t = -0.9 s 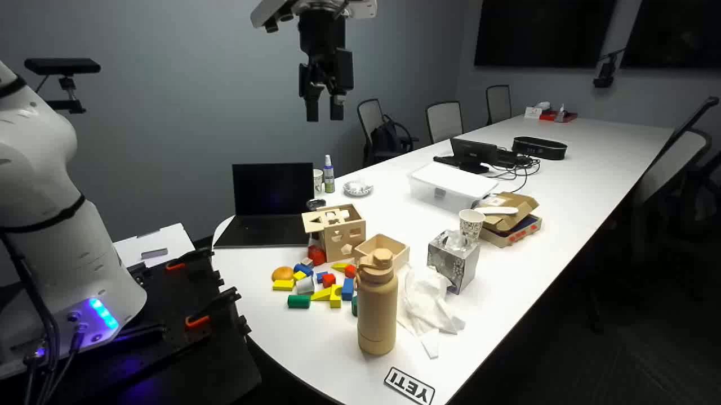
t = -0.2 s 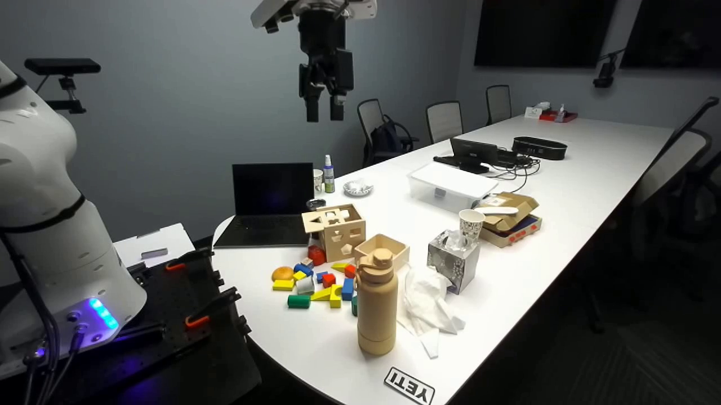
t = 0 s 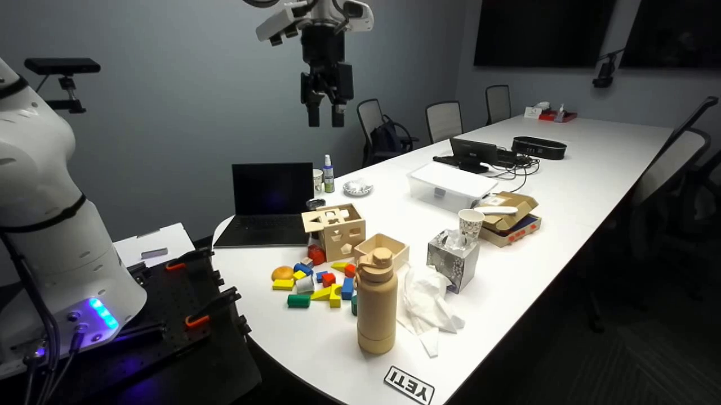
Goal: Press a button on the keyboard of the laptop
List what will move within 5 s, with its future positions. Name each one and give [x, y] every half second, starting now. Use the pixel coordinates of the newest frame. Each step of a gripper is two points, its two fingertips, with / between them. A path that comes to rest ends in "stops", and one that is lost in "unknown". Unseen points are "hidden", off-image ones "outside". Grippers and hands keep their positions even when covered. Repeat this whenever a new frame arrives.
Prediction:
gripper: [339, 127]/[316, 127] [306, 146]/[288, 143] [287, 171]/[271, 166] [288, 196]/[280, 193] [280, 212]/[280, 212] [279, 220]/[279, 220] [281, 223]/[281, 223] [282, 226]/[282, 226] [287, 218]/[287, 218] [295, 198]/[295, 198] [305, 183]/[300, 182]

